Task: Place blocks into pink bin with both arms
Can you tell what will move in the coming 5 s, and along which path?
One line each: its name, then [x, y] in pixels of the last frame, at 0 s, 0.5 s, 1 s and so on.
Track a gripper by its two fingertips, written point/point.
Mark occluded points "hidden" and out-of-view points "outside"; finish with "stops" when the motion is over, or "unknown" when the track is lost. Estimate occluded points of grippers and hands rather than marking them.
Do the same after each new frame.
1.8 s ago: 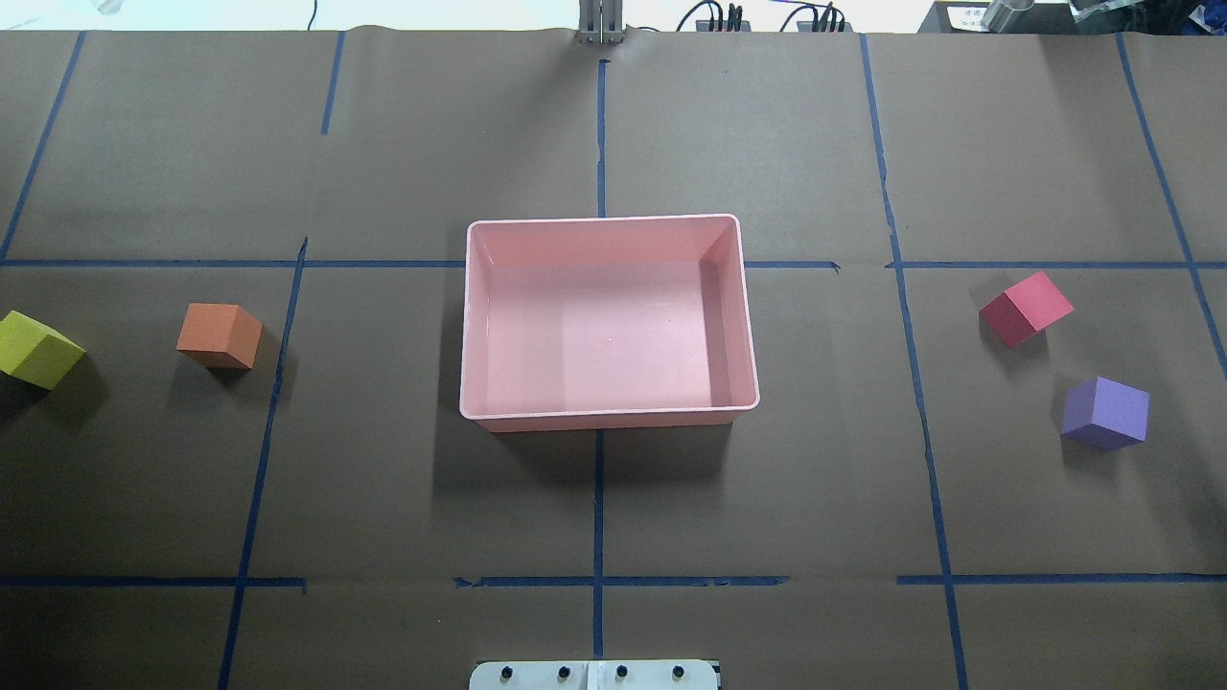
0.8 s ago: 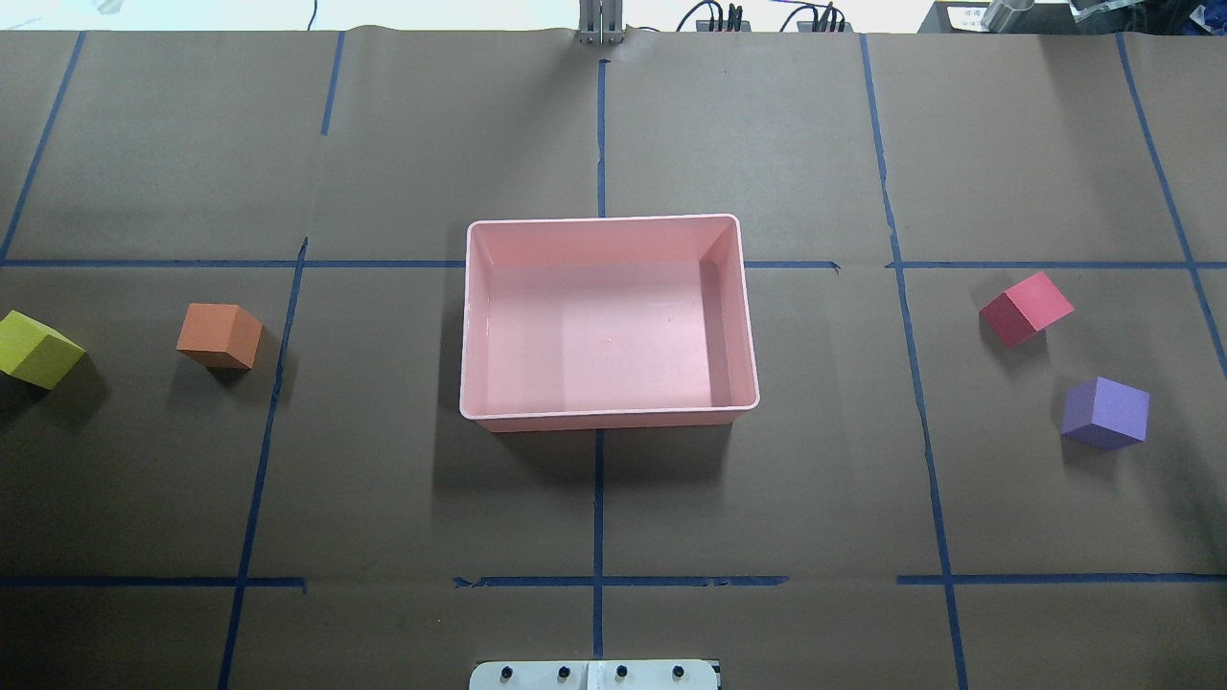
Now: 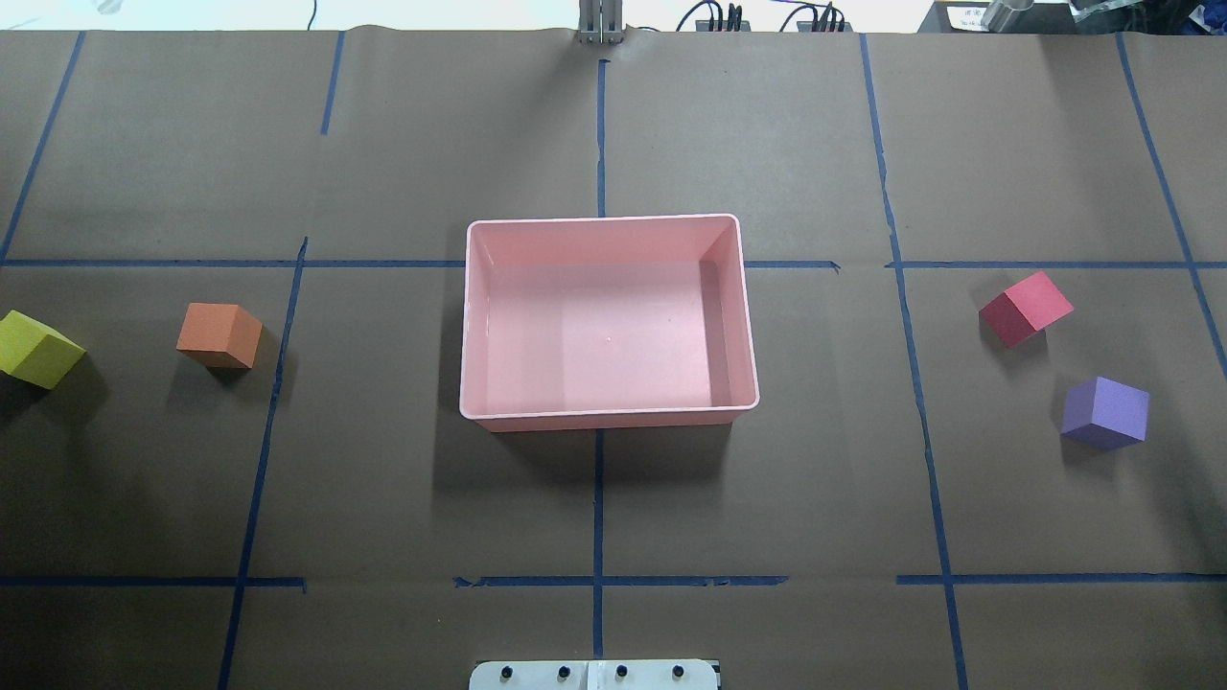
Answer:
yellow block: [38, 349] [38, 349] [38, 349] [39, 348] [70, 330] [173, 288] [309, 237] [449, 275] [521, 326] [543, 336] [557, 333]
robot's left gripper: outside outside/[16, 334] outside/[37, 354] [10, 336]/[57, 367] [59, 307]/[87, 326] [110, 198]/[144, 216] [269, 188]/[312, 196] [449, 270]/[496, 272] [461, 302]/[540, 306] stops
robot's right gripper: outside outside outside outside outside outside outside outside outside [1098, 266]/[1155, 237] [1025, 292]/[1080, 263]

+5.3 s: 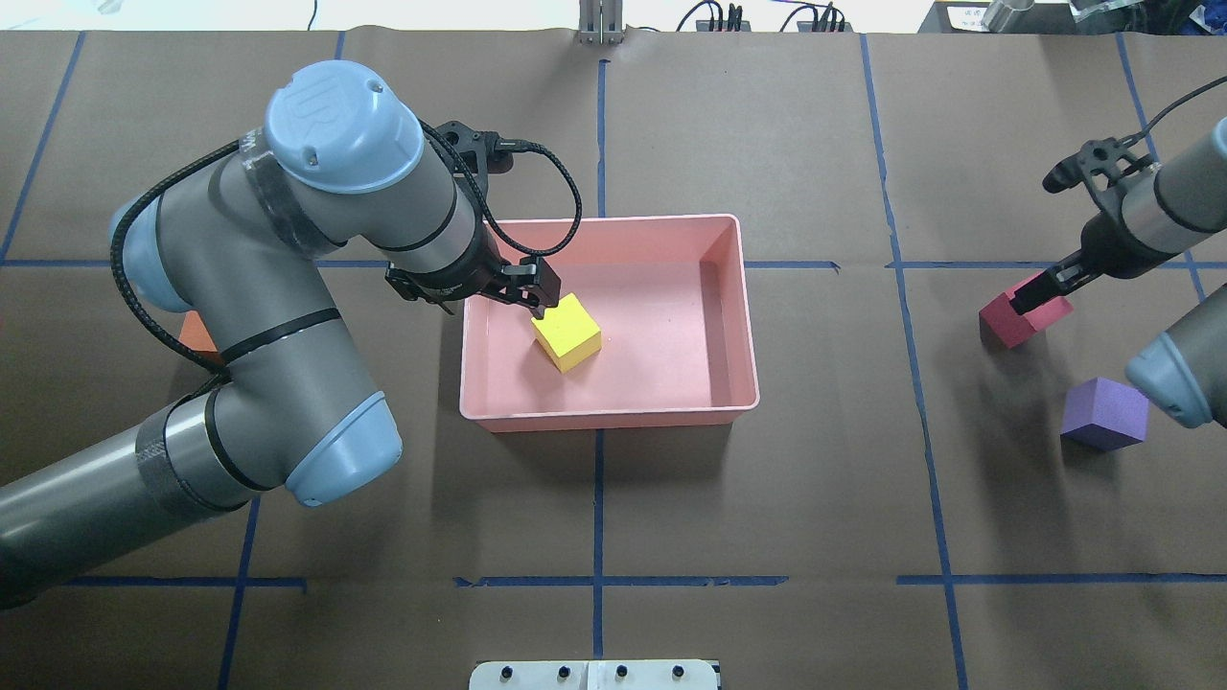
orange block: [220, 335] [220, 335] hidden [220, 335] [220, 335] [220, 335] [220, 335] [220, 335] [220, 336] [222, 336] [267, 321]
red block: [1026, 309] [1014, 302] [982, 281] [907, 249] [817, 261] [720, 292] [627, 322] stops
robot's left gripper: [457, 303]/[536, 308] [454, 304]/[534, 309] [421, 299]/[497, 313] [317, 267]/[381, 303] [181, 237]/[238, 282] [127, 249]/[187, 290] [119, 273]/[188, 296] [159, 305]/[230, 312] [172, 321]/[241, 327] [193, 329]/[257, 337] [246, 312]/[290, 316]
robot's right gripper: [1012, 315]/[1067, 286] [997, 334]/[1044, 308] [960, 300]/[996, 281] [887, 257]/[931, 247] [761, 253]/[813, 253] [636, 287]/[697, 294] [624, 272]/[707, 281] [667, 238]/[751, 244] [686, 241]/[769, 246] [698, 246]/[781, 250] [754, 228]/[836, 224]

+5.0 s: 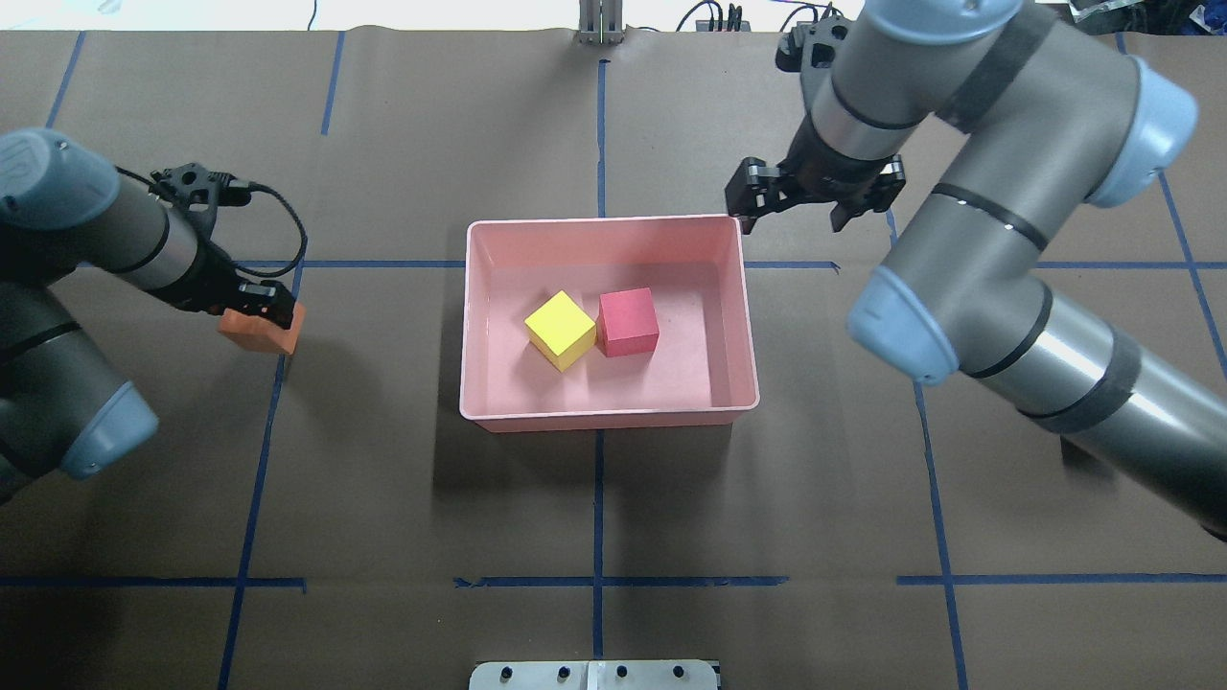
orange block: [261, 324] [347, 292] [433, 261] [474, 258] [494, 268] [514, 278] stops
purple block: hidden hidden [1104, 412] [1104, 412] [1104, 412] [1104, 412] [1104, 412] [1104, 412] [1093, 408] [1077, 402] [1019, 378]
robot's left gripper: [241, 316]/[284, 320] [322, 267]/[369, 268] [445, 245]/[494, 239] [473, 248]/[552, 239] [473, 248]/[555, 240] [473, 247]/[556, 239] [474, 249]/[556, 240] [466, 253]/[549, 244] [465, 253]/[548, 245] [459, 256]/[541, 249] [371, 257]/[451, 269]
robot's right gripper: [745, 229]/[827, 227] [883, 234]/[959, 216] [995, 286]/[1063, 264] [1052, 330]/[1114, 302] [1097, 365]/[1144, 316] [1108, 411]/[1142, 353] [1135, 447]/[1159, 384] [1126, 448]/[1148, 386] [1110, 449]/[1130, 392] [1093, 440]/[1109, 401] [1030, 405]/[1060, 377]

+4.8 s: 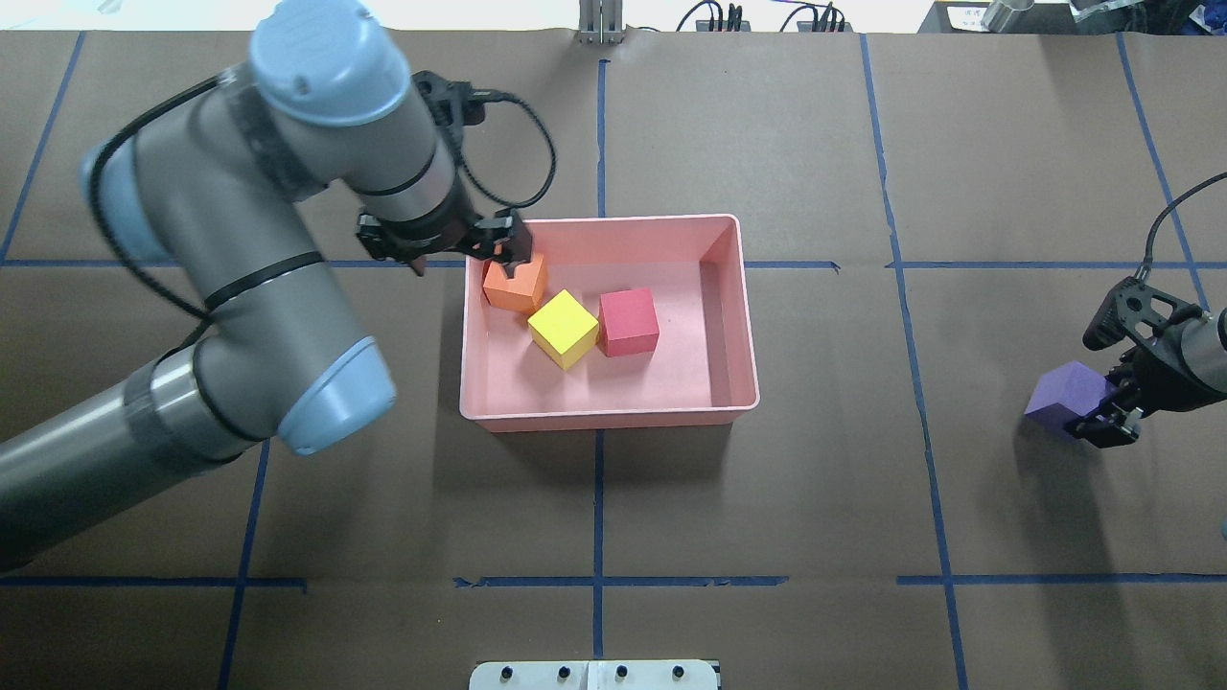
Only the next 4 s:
purple block: [1068, 399] [948, 348] [828, 298] [747, 306] [685, 340] [625, 374] stops
robot's left gripper: [418, 265]/[500, 268] [290, 223]/[367, 245] [120, 160]/[193, 189] [85, 157]/[154, 184] [83, 159]/[153, 185] [8, 145]/[78, 173] outside outside outside
robot's right gripper: [1064, 427]/[1086, 392] [960, 356]/[1001, 340] [805, 292]/[860, 291] [685, 304]/[744, 313] [690, 298]/[779, 304] [872, 222]/[958, 209] [1159, 205]/outside outside outside

